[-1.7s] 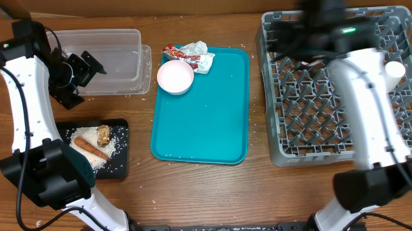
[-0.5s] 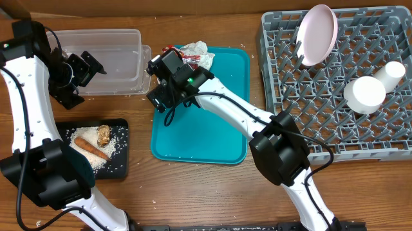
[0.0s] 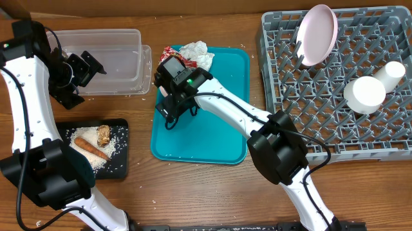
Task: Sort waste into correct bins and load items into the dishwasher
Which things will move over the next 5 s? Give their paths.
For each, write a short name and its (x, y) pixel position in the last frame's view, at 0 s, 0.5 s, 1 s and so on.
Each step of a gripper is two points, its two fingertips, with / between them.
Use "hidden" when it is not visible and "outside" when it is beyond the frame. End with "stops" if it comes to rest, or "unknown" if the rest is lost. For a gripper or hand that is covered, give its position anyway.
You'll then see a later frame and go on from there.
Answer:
small pink bowl: (176, 82) (177, 83) (178, 83) (184, 81) (198, 76) (231, 67) (338, 42) (399, 46) (381, 62) (348, 73) (328, 81)
robot's right gripper: (166, 115)/(186, 98) (169, 114)/(189, 97) (166, 110)/(184, 95) (174, 116)/(185, 108) (177, 105)/(177, 105) (220, 55)/(220, 55) (368, 18)/(368, 18) outside (380, 49)/(380, 49) (329, 63)/(329, 63) (322, 70)/(322, 70)

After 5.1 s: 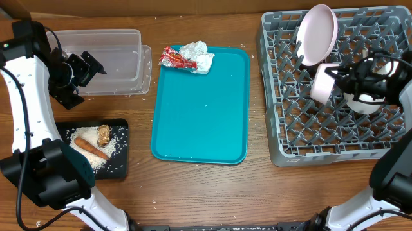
small pink bowl: (324, 83) (334, 92) (335, 110) (335, 113) stops
robot's left gripper: (85, 99)/(105, 73) (85, 99)/(105, 73) (85, 99)/(105, 73) (85, 99)/(105, 73) (85, 99)/(105, 73) (85, 99)/(105, 73) (88, 99)/(107, 72) (155, 86)/(177, 70) (175, 55)/(206, 43) (177, 38)/(205, 33) (193, 50)/(220, 58)
robot's right gripper: (325, 72)/(325, 72) (345, 79)/(345, 84) (377, 64)/(387, 87) (332, 54)/(351, 70) (223, 38)/(256, 38) (287, 33)/(320, 43) outside outside stops

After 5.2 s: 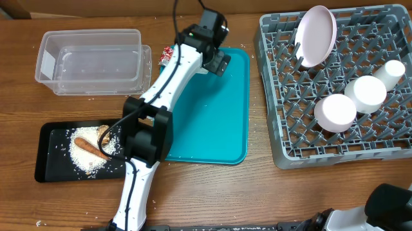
crumpled white napkin: (203, 63) hidden hidden hidden hidden hidden hidden (112, 78) stops
robot's left gripper: (196, 53)/(221, 66) (204, 63)/(211, 68) (215, 76)/(215, 76) (244, 66)/(244, 66) (159, 35)/(159, 35) (99, 49)/(110, 44) (148, 38)/(179, 32) (184, 65)/(211, 75) (186, 72)/(205, 74) (184, 74)/(201, 75) (189, 80)/(189, 80)

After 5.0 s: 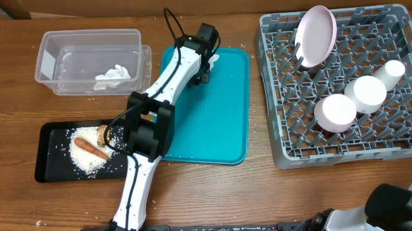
red foil wrapper: hidden hidden (97, 69) (95, 69) (94, 70) (93, 70) (93, 70) (91, 71) (87, 73) hidden (87, 73)
crumpled white napkin: (198, 58) (198, 58) (198, 58) hidden hidden hidden hidden (98, 65) (97, 64) hidden (97, 64)
robot's left gripper: (189, 80)/(189, 80) (159, 50)/(159, 50) (96, 62)/(122, 45) (168, 40)/(196, 37) (194, 59)/(217, 66) (202, 68)/(202, 68) (168, 31)/(169, 31) (90, 58)/(111, 46) (94, 78)/(125, 60) (132, 90)/(170, 79) (151, 137)/(193, 129)

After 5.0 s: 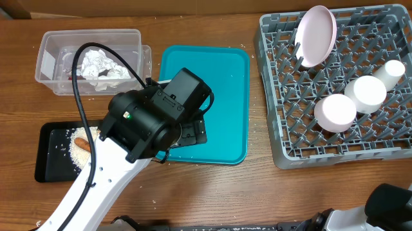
robot's left gripper: (151, 137)/(193, 129) (147, 130)/(189, 127) (143, 90)/(184, 94) (126, 112)/(162, 118) (119, 123)/(152, 127) (121, 131)/(154, 136) stops

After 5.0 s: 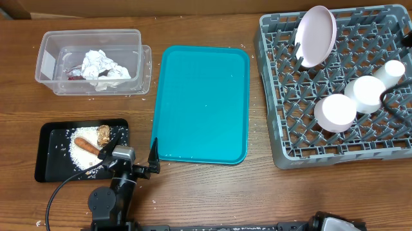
robot's right gripper: outside (373, 60)/(411, 81) (314, 114)/(345, 119) (307, 124)/(337, 127) (304, 127)/(334, 130) stops

